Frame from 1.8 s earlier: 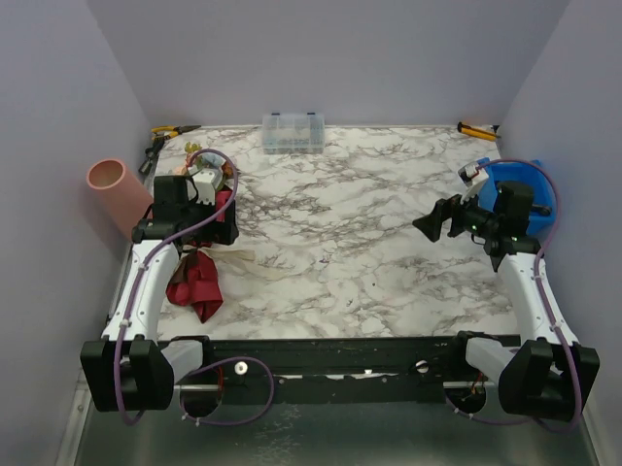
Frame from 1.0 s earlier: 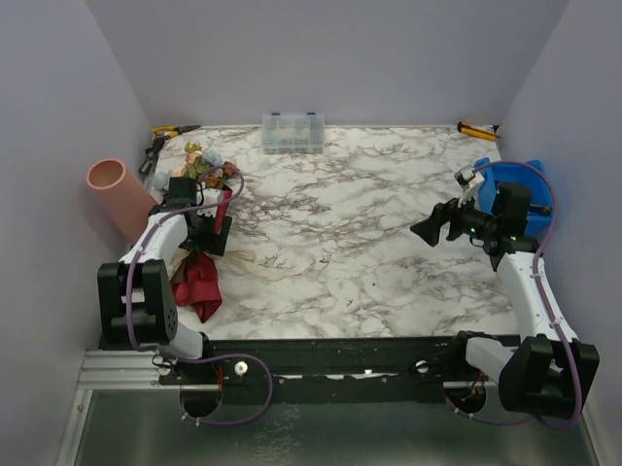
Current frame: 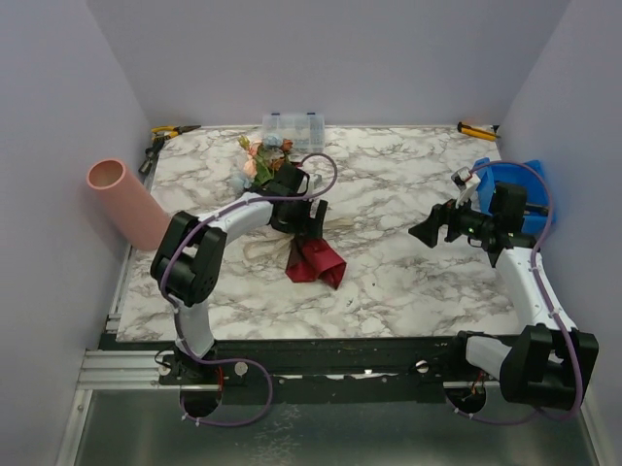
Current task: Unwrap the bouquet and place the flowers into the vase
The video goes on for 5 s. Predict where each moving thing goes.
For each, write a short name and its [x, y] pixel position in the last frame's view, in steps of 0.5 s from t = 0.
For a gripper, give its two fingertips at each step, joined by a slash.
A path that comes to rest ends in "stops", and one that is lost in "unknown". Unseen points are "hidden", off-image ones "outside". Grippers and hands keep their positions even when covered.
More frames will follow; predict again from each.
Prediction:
flower bouquet in red wrapping: [290, 209] [301, 211] stops
cream ribbon: [296, 238] [310, 238] [319, 239] [318, 239] [314, 239] [314, 239] [313, 239] [307, 241] stops
robot's left gripper: [296, 232]/[321, 239] [311, 232]/[334, 243] [279, 237]/[294, 247] [283, 262]/[293, 269] [283, 258]/[291, 262] [278, 254]/[287, 259] [283, 260]/[290, 264] [281, 257]/[281, 257] [283, 256]/[283, 256] [284, 256]/[284, 256] [280, 245]/[280, 245]
robot's right gripper: [411, 229]/[432, 216] [407, 233]/[425, 221] [370, 238]/[378, 230] [354, 252]/[359, 245] [339, 272]/[343, 265] [339, 272]/[343, 264] [338, 274]/[340, 266] [332, 271]/[334, 260] [337, 259]/[344, 252] [330, 252]/[336, 246] [336, 246]/[336, 246]

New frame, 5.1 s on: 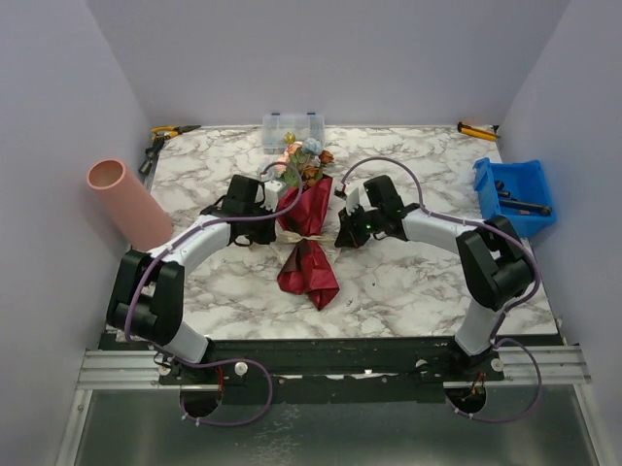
flower bouquet in red wrapping: [304, 213] [291, 214] [286, 215] [286, 215] [286, 215] [286, 215] [286, 215] [293, 212] [303, 212] [307, 212] [309, 212]
cream ribbon: [306, 239] [299, 244] [295, 247] [295, 247] [295, 247] [294, 246] [293, 244] [296, 237] [301, 235] stops
robot's left gripper: [275, 238]/[275, 238] [256, 224]/[256, 224] [257, 224]/[257, 224] [259, 224]/[259, 224] [260, 226]/[260, 226] [260, 226]/[260, 226] [261, 227]/[261, 227] [255, 226]/[255, 226] [245, 226]/[245, 226] [233, 223]/[233, 223] [219, 223]/[219, 223]
robot's right gripper: [337, 243]/[337, 243] [349, 232]/[349, 232] [343, 247]/[349, 239] [325, 263]/[329, 255] [320, 267]/[325, 257] [310, 266]/[312, 259] [308, 261]/[308, 261] [329, 248]/[329, 248] [351, 242]/[351, 242] [363, 241]/[363, 241] [365, 247]/[365, 247]

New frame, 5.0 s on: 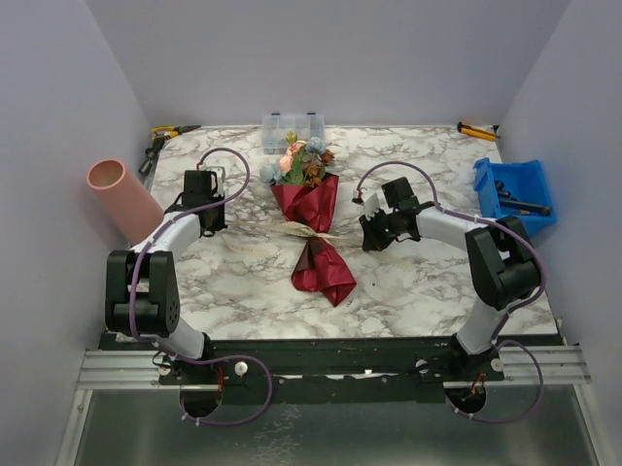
cream ribbon: [302, 233] [302, 234] [302, 235] [302, 235] [303, 234] [299, 233] [298, 231] [300, 231] [308, 230] [320, 228] [334, 228]
robot's left gripper: [219, 223]/[219, 223] [221, 218]/[242, 223] [252, 217]/[265, 234] [269, 233]/[275, 249] [265, 234]/[265, 234] [247, 229]/[247, 229] [223, 220]/[223, 220] [215, 213]/[215, 213] [214, 211]/[214, 211] stops
robot's right gripper: [365, 247]/[365, 247] [365, 247]/[365, 247] [364, 248]/[364, 248] [364, 249]/[364, 249] [364, 250]/[364, 250] [366, 249]/[366, 249] [371, 249]/[371, 249] [381, 223]/[381, 223] [405, 204]/[405, 204] [446, 176]/[446, 176] [485, 159]/[485, 159]

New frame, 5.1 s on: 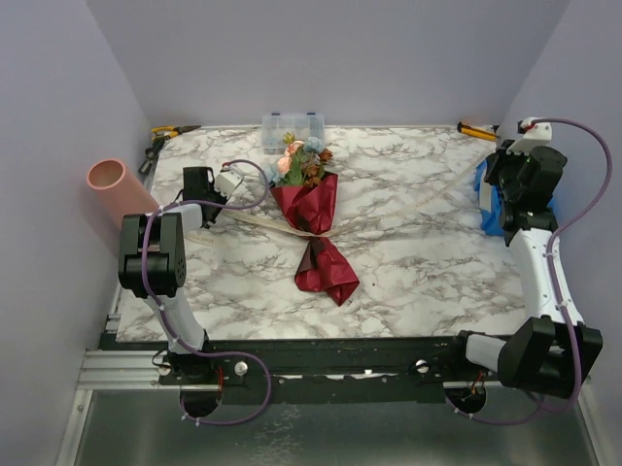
flower bouquet in red wrapping: [310, 212] [310, 212] [310, 212] [311, 212] [312, 212] [330, 216] [342, 217] stops
cream ribbon: [337, 228] [337, 232] [325, 233] [322, 234] [320, 236] [325, 238] [326, 239] [330, 243] stops
robot's left gripper: [212, 209]/[212, 209] [216, 207]/[216, 207] [232, 200]/[254, 213] [281, 225]/[294, 239] [287, 229]/[299, 239] [303, 224]/[310, 230] [301, 213]/[312, 222] [293, 200]/[307, 218] [294, 212]/[300, 236] [300, 212]/[302, 236] [311, 227]/[311, 230]
robot's right gripper: [491, 156]/[491, 156] [471, 169]/[471, 169] [426, 199]/[449, 192] [361, 221]/[375, 211] [345, 240]/[351, 234] [344, 265]/[344, 265] [336, 272]/[339, 264] [336, 223]/[341, 213] stops

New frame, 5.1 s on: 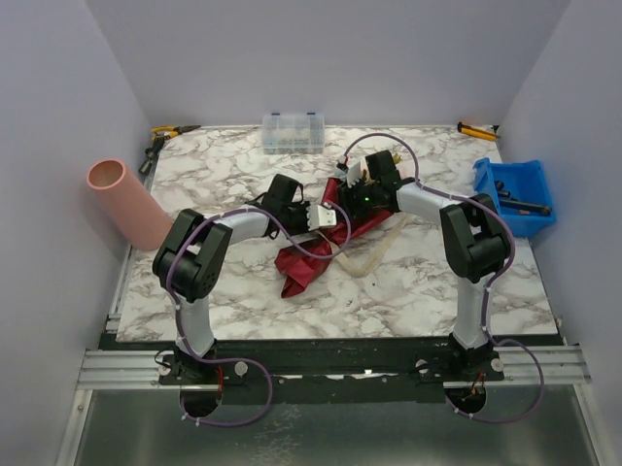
cream ribbon: [333, 247] [325, 243] [325, 244] [325, 244] [325, 244] [326, 244] [326, 244] [326, 244] [326, 244] [319, 240] [319, 240]
robot's left gripper: [309, 228]/[309, 228] [313, 223]/[313, 223] [315, 214]/[318, 233] [333, 252]/[326, 270] [334, 249]/[330, 258] [338, 234]/[338, 234] [327, 225]/[328, 227] [317, 204]/[319, 221] [313, 222]/[314, 224] [317, 223]/[317, 223] [306, 197]/[311, 223]
robot's right gripper: [335, 219]/[340, 215] [333, 216]/[338, 213] [333, 217]/[337, 213] [332, 218]/[336, 215] [332, 218]/[336, 215] [332, 217]/[334, 216] [332, 217]/[333, 216] [332, 217]/[333, 216] [332, 218]/[333, 217] [327, 217]/[327, 216] [327, 217]/[327, 216]

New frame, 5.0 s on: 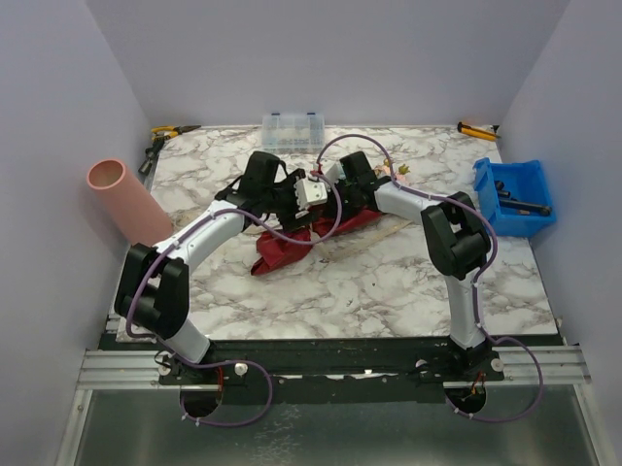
robot's left gripper: [306, 196]/[311, 223] [323, 243]/[315, 267] [326, 245]/[323, 253] [335, 230]/[335, 230] [330, 216]/[332, 231] [309, 205]/[313, 221] [311, 216]/[311, 218] [302, 184]/[302, 184] [301, 192]/[307, 208] [300, 208]/[305, 220] [303, 198]/[303, 198]

